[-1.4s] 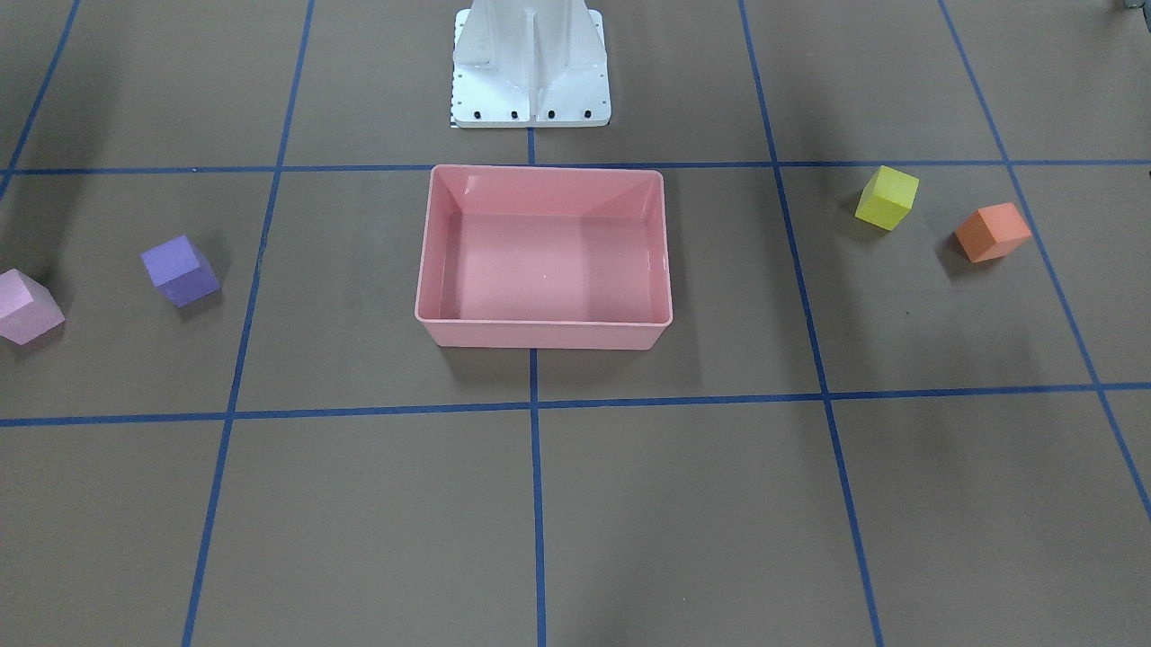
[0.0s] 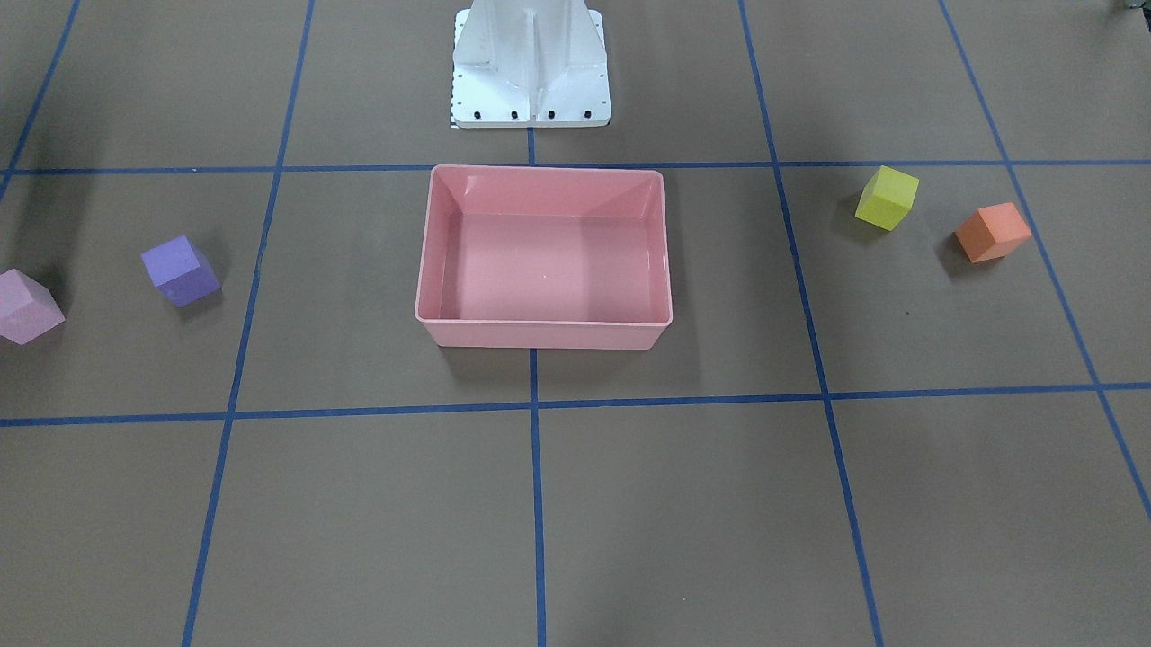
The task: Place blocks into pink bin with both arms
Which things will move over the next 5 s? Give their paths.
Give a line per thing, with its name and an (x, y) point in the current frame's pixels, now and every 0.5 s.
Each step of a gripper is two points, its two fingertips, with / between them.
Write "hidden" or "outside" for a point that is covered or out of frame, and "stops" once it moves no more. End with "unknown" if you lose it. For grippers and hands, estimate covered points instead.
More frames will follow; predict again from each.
orange block: (993, 232) (993, 232) (993, 232) (993, 232) (993, 232) (993, 232) (991, 232) (986, 232) (965, 241) (918, 262) (789, 255)
robot's left gripper: outside outside outside/(1133, 233) (1089, 226)/(1033, 226) (1047, 224)/(991, 228) (1037, 223)/(982, 228) (1025, 226)/(971, 229) (1004, 230)/(966, 231) (990, 233)/(952, 230) (930, 257)/(886, 253) (754, 233)/(707, 228)

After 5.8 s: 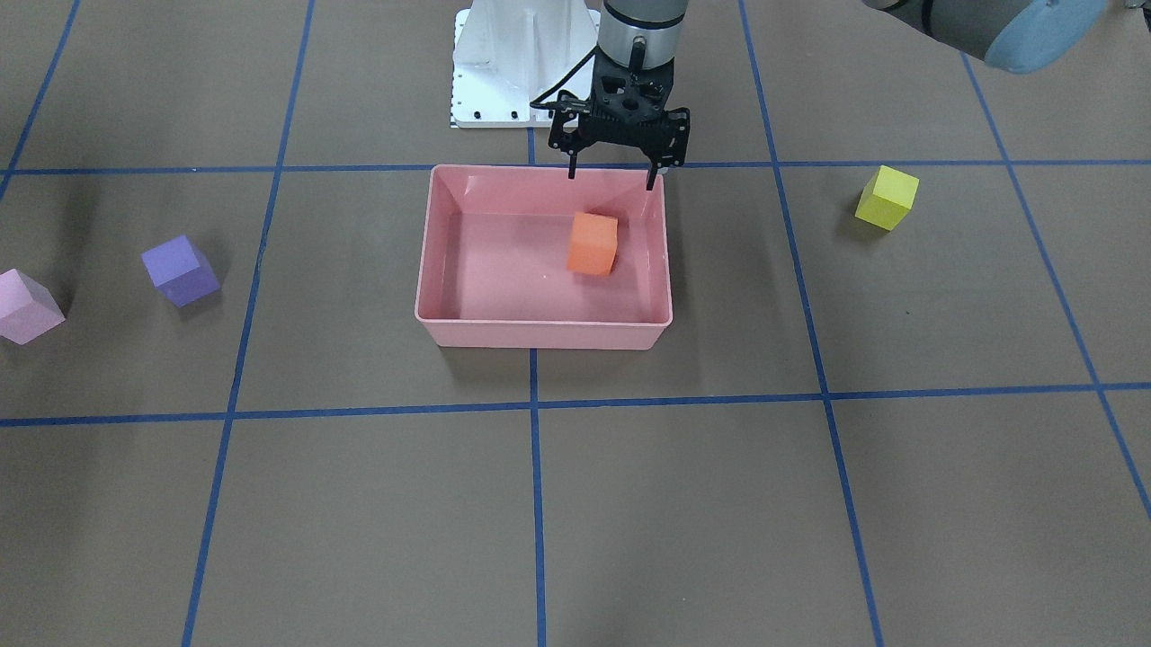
orange block: (592, 244) (602, 235) (611, 226) stops
purple block: (180, 270) (180, 270) (180, 270) (180, 270) (184, 270) (196, 271) (260, 246) (352, 208) (412, 241) (472, 277) (505, 297)
robot's left gripper: (647, 190)/(580, 180) (830, 234)/(753, 215) (890, 245)/(810, 226) (891, 245)/(811, 227) (890, 245)/(810, 227) (901, 245)/(820, 226) (1046, 252)/(960, 226) (1081, 256)/(1005, 229) (1074, 244)/(1003, 219) (1037, 234)/(972, 208) (969, 224)/(910, 200)
robot's right gripper: outside (88, 245)/(15, 274) (179, 249)/(112, 274) (210, 251)/(146, 274) (212, 261)/(149, 283) (222, 272)/(181, 288) (274, 257)/(229, 268) (386, 213)/(337, 217) (485, 213)/(437, 210) (504, 208)/(432, 205) (442, 230)/(364, 230)

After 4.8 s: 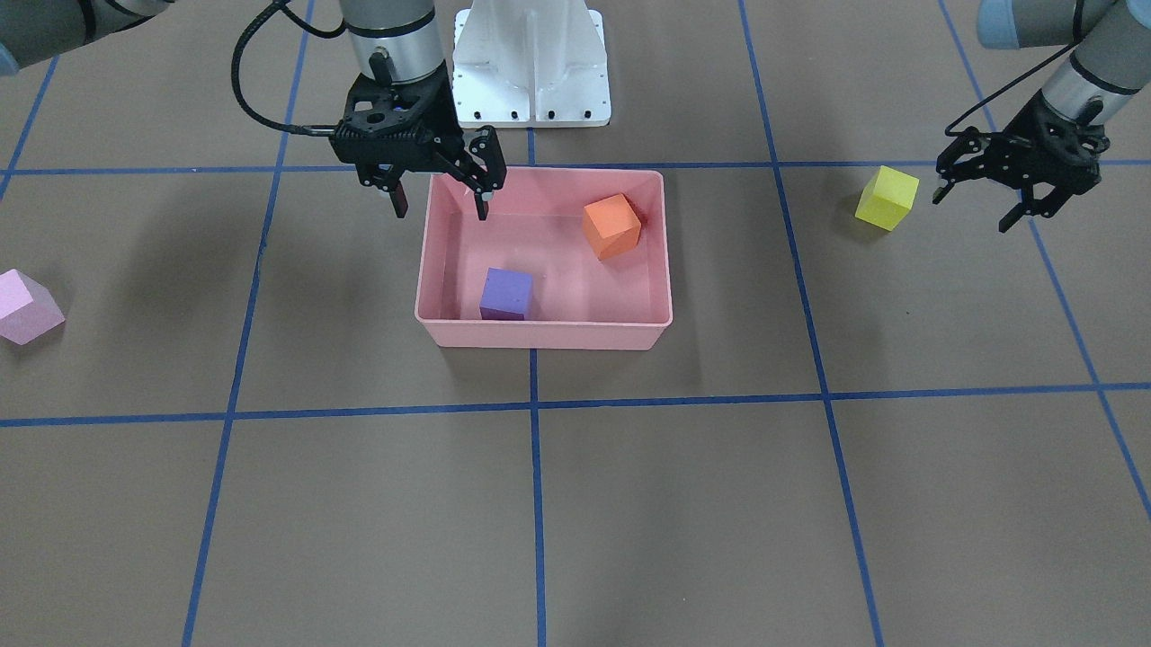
yellow block: (887, 198) (887, 198) (887, 198) (887, 198) (886, 197) (870, 191) (832, 184) (759, 178) (658, 207) (617, 232) (586, 255)
robot's left gripper: (995, 228)/(934, 202) (961, 215)/(903, 193) (944, 202)/(889, 181) (922, 199)/(867, 179) (909, 197)/(857, 179) (892, 202)/(848, 186) (864, 183)/(830, 169) (782, 185)/(742, 172) (676, 208)/(630, 198) (713, 221)/(638, 201) (788, 215)/(711, 190)
robot's right gripper: (478, 219)/(403, 217) (392, 237)/(310, 240) (316, 249)/(230, 256) (248, 257)/(157, 268) (223, 262)/(131, 274) (174, 262)/(79, 279) (59, 260)/outside outside outside outside outside

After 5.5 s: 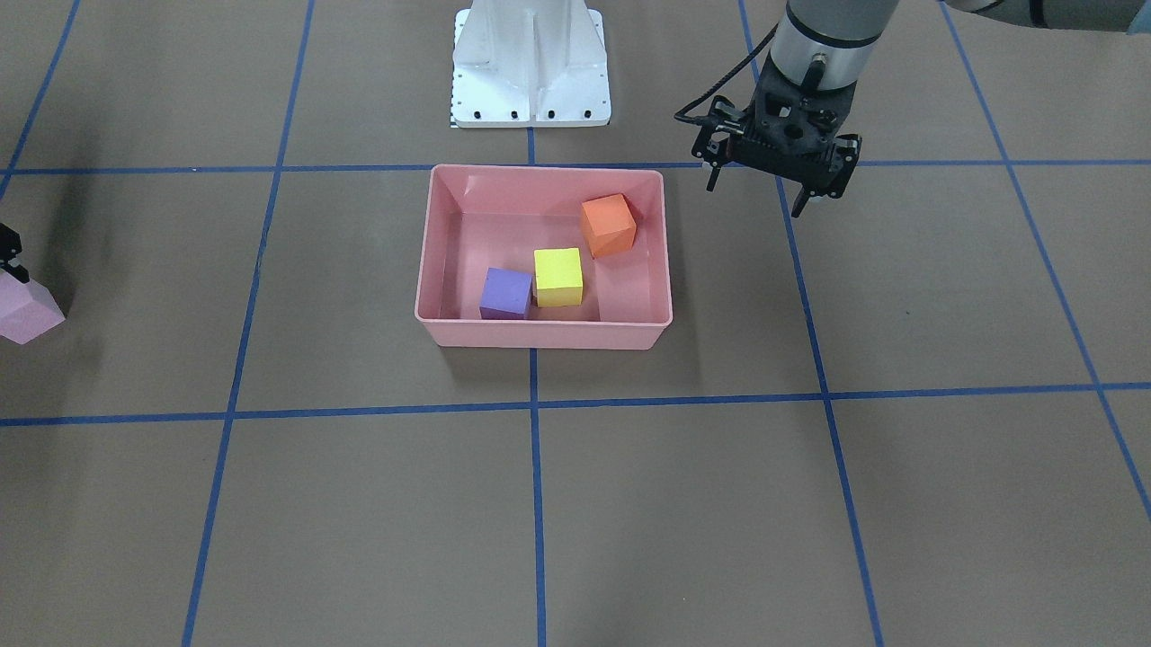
light pink block: (23, 306) (23, 306) (30, 311) (38, 317) (91, 312) (214, 278) (378, 224) (445, 232) (490, 254) stops
robot's left gripper: (791, 214)/(715, 189) (791, 214)/(715, 191) (792, 215)/(715, 191) (795, 215)/(719, 192) (848, 233)/(771, 209) (963, 252)/(881, 226) (1046, 279)/(966, 246) (1067, 288)/(987, 253) (1068, 286)/(989, 253) (1117, 273)/(1034, 247) outside/(1131, 229)
robot's right gripper: (20, 280)/outside (33, 293)/outside (45, 294)/outside (54, 308)/(9, 327) (108, 324)/(62, 336) (257, 292)/(211, 296) (414, 235)/(368, 233) (484, 199)/(439, 196) (493, 188)/(426, 183) (405, 222)/(326, 222) (151, 285)/(52, 300)

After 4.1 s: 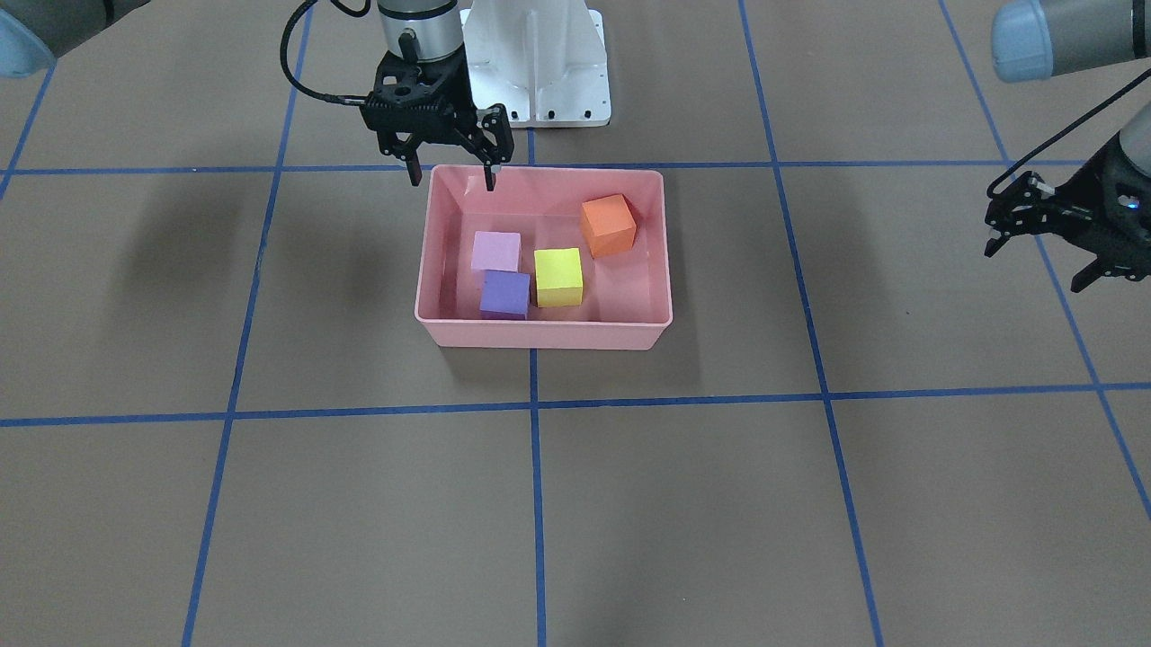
robot's left gripper: (1070, 285)/(990, 253) (1132, 271)/(1048, 246) outside/(1147, 224) outside outside outside stops
robot's right gripper: (489, 190)/(421, 186) (378, 230)/(296, 232) (108, 294)/(5, 311) outside outside outside outside outside outside outside outside

